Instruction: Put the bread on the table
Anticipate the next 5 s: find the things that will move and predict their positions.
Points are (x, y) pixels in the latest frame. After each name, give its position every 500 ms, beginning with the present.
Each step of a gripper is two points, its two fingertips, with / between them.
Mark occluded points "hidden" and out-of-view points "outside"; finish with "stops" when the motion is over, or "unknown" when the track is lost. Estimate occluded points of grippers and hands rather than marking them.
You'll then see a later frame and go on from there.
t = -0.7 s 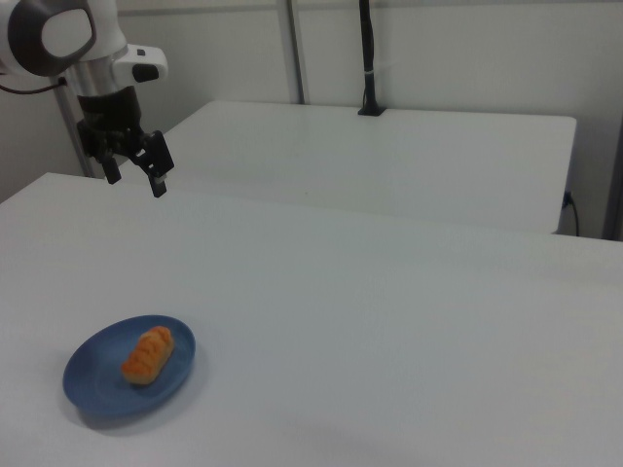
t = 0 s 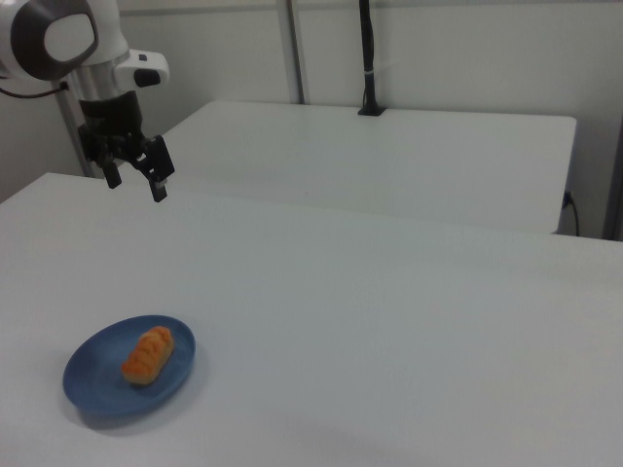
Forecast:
golden braided bread: (148, 355) (148, 355) (148, 355) (148, 355) (147, 356) (146, 356) (143, 349) (158, 311) (205, 289) (293, 323) (358, 385)
gripper: (161, 200)/(120, 188) (155, 227)/(103, 223) (141, 274)/(87, 267) (152, 329)/(101, 322) (164, 354)/(118, 346) (166, 359)/(130, 353) (155, 361)/(137, 357) (161, 312)/(142, 307) (215, 281)/(193, 276) (316, 327)/(291, 323) (408, 411)/(380, 408)

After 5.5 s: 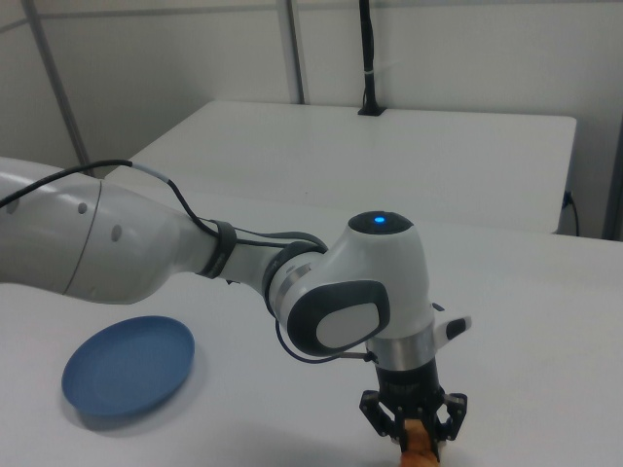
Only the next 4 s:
gripper: (441, 460)/(413, 458) (457, 449)/(398, 446) (422, 352)/(366, 340) (310, 232)/(265, 209) (212, 182)/(174, 159) (164, 184)/(124, 165) (166, 184)/(118, 173) (189, 182)/(141, 174) (188, 182)/(140, 173)

